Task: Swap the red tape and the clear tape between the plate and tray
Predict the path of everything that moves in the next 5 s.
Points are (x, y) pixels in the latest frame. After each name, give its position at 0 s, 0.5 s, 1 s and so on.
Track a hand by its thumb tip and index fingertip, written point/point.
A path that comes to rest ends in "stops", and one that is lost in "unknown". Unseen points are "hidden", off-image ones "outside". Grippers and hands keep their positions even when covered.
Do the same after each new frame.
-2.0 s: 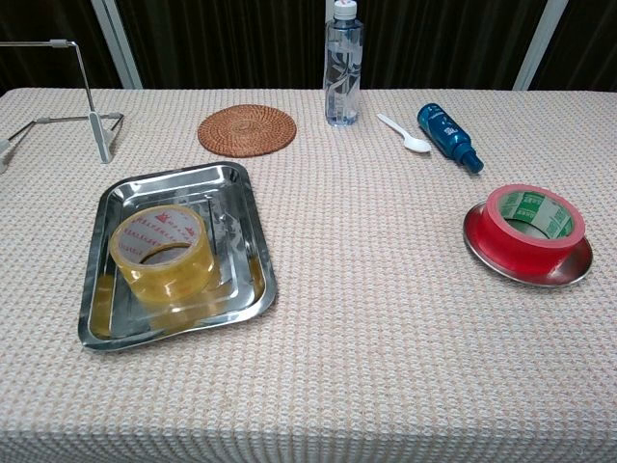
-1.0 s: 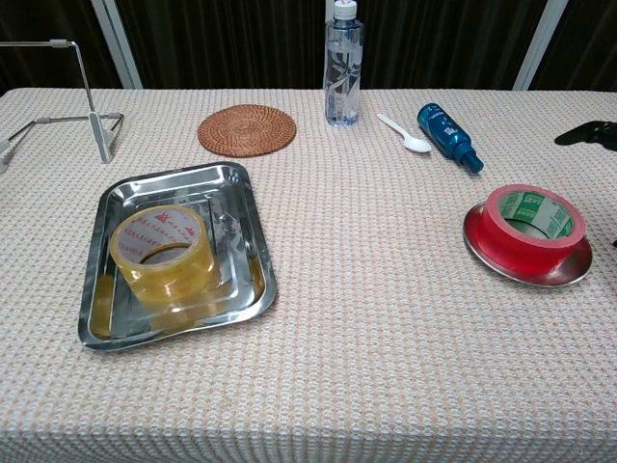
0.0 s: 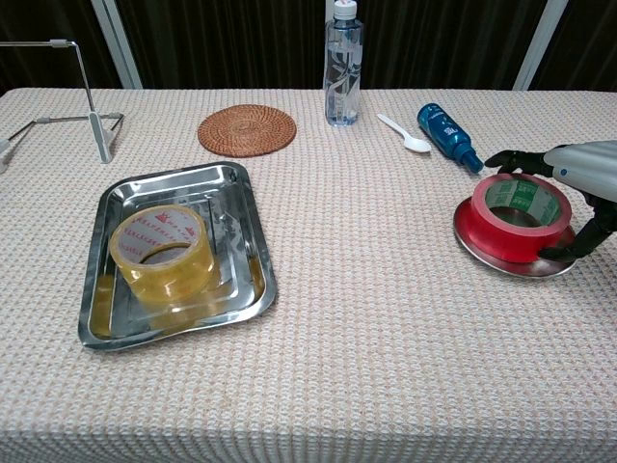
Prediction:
red tape roll: (520, 217) (492, 183) (375, 160) (325, 174) (324, 179) stops
clear yellowish tape roll: (162, 254) (162, 254) (162, 254) (162, 254) (162, 254) (162, 254) (162, 254) (162, 254) (171, 246) (194, 227) (275, 228)
left robot hand: outside outside outside outside outside (49, 261)/(114, 154) (121, 298)/(197, 191) (121, 298)/(201, 203) (139, 287)/(218, 200) (166, 263)/(239, 185) (247, 263)/(322, 187)
right robot hand: (539, 254)/(486, 164) (511, 222)/(461, 125) (396, 193)/(344, 105) (350, 196)/(299, 109) (430, 157)/(392, 59) (541, 108)/(525, 10) outside outside outside outside outside

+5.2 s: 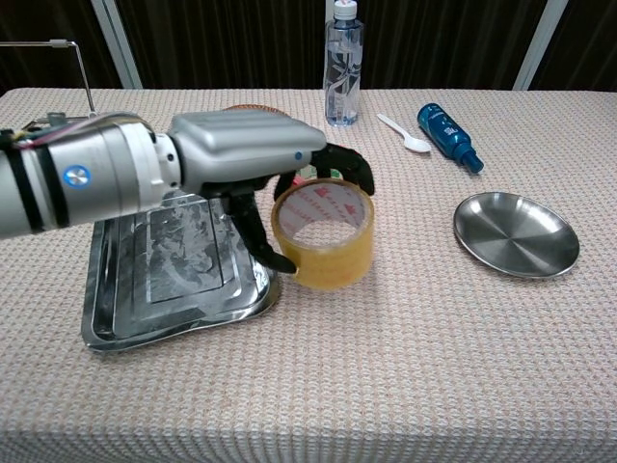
red tape roll: (324, 179) (324, 179) (324, 179) (324, 179) (324, 179) (324, 179) (323, 171) (251, 172) (166, 190) (174, 217) (174, 217)
clear yellowish tape roll: (323, 233) (355, 255) (362, 262) stops
left robot hand: (294, 269)/(371, 192) (327, 282)/(408, 194) (314, 254)/(394, 158) (264, 183)/(333, 92) (286, 202)/(355, 131) (300, 204)/(362, 150) (305, 194)/(362, 144) (233, 200)/(291, 140) (142, 219)/(205, 142) (106, 226)/(170, 130) (0, 188)/(35, 89)

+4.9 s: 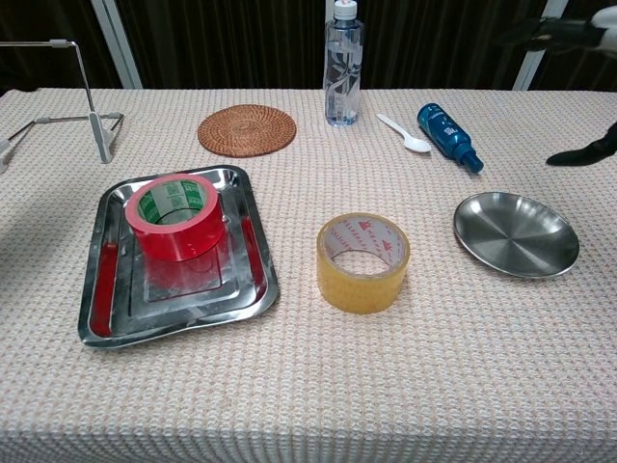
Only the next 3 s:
clear yellowish tape roll: (362, 262) (362, 262) (362, 262) (391, 244) (497, 208) (516, 218) (519, 219)
right robot hand: (549, 161)/(496, 41) (423, 266)/(339, 157) (377, 298)/(298, 200) (396, 280)/(330, 180) (500, 241)/(448, 141) (528, 251)/(475, 152) outside

